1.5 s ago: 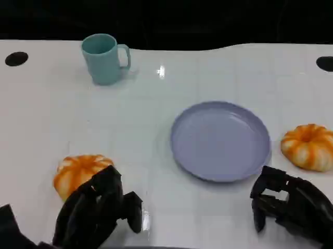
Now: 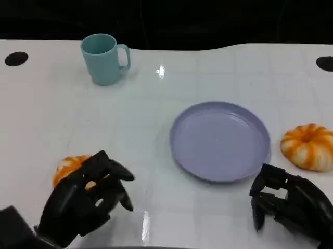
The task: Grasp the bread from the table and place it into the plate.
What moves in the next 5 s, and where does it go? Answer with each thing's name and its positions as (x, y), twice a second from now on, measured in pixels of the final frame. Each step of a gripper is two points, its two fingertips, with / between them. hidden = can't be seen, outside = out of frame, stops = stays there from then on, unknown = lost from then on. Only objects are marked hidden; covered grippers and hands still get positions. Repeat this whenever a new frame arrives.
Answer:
orange striped round bread: (85, 179) (85, 179) (85, 179) (86, 177) (86, 174) (91, 168) (94, 162) (106, 147) (128, 127) (191, 116) (205, 120)
left gripper: (131, 210)/(133, 178) (114, 213)/(123, 172) (96, 217)/(113, 165) (92, 211)/(110, 162) (91, 204)/(110, 160) (97, 192)/(113, 160) (100, 186)/(115, 159) (112, 171)/(126, 143) (133, 153)/(145, 120) (191, 142)/(207, 113) (202, 145)/(221, 118)

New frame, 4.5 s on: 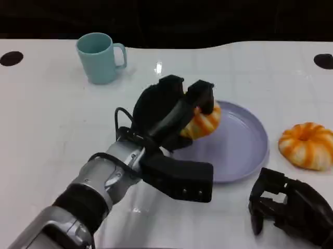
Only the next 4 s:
orange striped round bread: (191, 116) (205, 120) (213, 135) (210, 145) stops
left gripper: (191, 142)/(207, 113) (202, 145)/(221, 118) (209, 158)/(232, 130) (213, 158)/(238, 114) (208, 156)/(229, 113) (203, 153)/(219, 111) (180, 164)/(193, 134) (156, 206)/(147, 176) (143, 230)/(124, 200)

